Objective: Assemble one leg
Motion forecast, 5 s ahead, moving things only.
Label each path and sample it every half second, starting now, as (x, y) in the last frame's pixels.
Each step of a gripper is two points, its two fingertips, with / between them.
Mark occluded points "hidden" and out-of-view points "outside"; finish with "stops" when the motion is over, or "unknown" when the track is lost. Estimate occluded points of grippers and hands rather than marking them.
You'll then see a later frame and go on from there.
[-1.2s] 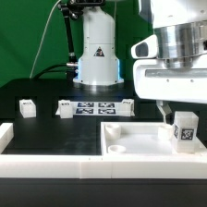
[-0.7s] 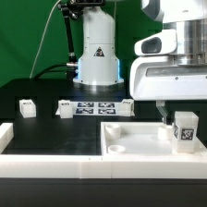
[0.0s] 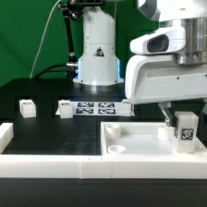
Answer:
white table leg with markers: (186, 132) (182, 131) (181, 131) (182, 132) (183, 133) (183, 133) (184, 133) (183, 133) stops
white square tabletop: (152, 139) (150, 138) (151, 138) (152, 139) (152, 139) (152, 139) (152, 139) (150, 139) (147, 139) (148, 139) (150, 139)
gripper: (173, 126)/(203, 123) (177, 125)/(194, 124) (173, 123)/(190, 124) (178, 123)/(189, 127) (176, 122)/(194, 128) (167, 122)/(205, 125) (172, 124)/outside (164, 128)/(197, 124) (173, 127)/(188, 125) (172, 126)/(190, 126) (175, 125)/(191, 128)

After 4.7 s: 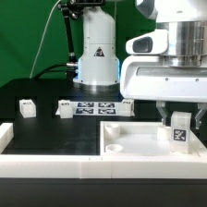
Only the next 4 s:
gripper: (173, 126)/(191, 127) (176, 124)/(190, 128) (180, 124)/(187, 128) (182, 123)/(186, 129) (177, 121)/(198, 131) (171, 123)/(205, 128) (167, 126)/(205, 126) (174, 127)/(197, 126) (175, 126)/(193, 126)

